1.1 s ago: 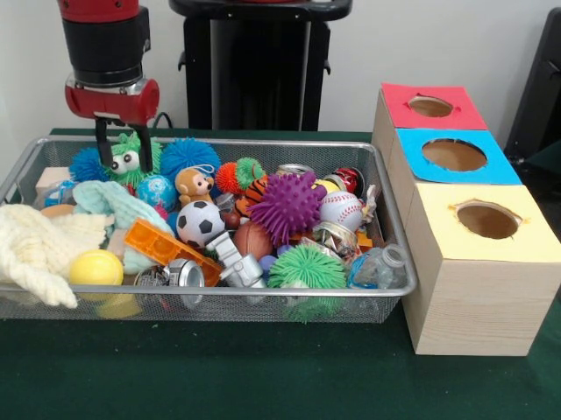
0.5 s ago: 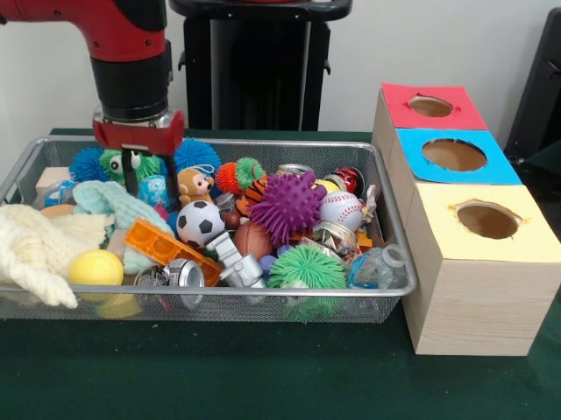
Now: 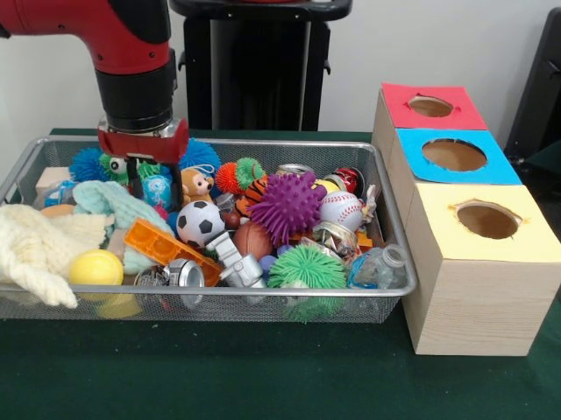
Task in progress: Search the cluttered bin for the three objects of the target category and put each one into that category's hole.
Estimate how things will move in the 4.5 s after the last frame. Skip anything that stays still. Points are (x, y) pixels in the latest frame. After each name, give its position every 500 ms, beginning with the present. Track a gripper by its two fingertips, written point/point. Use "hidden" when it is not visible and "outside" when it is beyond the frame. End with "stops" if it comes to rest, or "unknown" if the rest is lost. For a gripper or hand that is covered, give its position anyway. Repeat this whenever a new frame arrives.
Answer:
mint green cloth: (125, 219) (125, 219) (124, 219) (124, 219) (124, 219) (124, 222) (123, 223) (124, 226) (126, 231) (127, 234)
long orange toy brick: (172, 253) (172, 253) (172, 253) (172, 253) (173, 253) (188, 254) (190, 255) (194, 256) (198, 258) (199, 257)
small soccer ball: (200, 224) (200, 224) (200, 224) (200, 224) (201, 224) (214, 225) stops
silver toy robot: (237, 263) (237, 263) (237, 263) (237, 263) (238, 263) (247, 264) (248, 264) (251, 264) stops
crushed black and silver can: (171, 280) (171, 280) (171, 280) (171, 280) (171, 280) (175, 280) (175, 280) (177, 280) (181, 279) (184, 278)
small wooden block: (120, 245) (120, 245) (120, 245) (120, 245) (120, 245) (122, 245) (122, 245) (122, 247) (124, 252) (127, 254)
gripper: (170, 204)/(141, 202) (151, 198)/(122, 193) (122, 192)/(92, 186) (99, 199)/(68, 191) (116, 222)/(85, 215) (135, 234)/(104, 228) (133, 239)/(102, 233) (134, 249)/(103, 244) (136, 254)/(104, 249) (142, 257)/(109, 251)

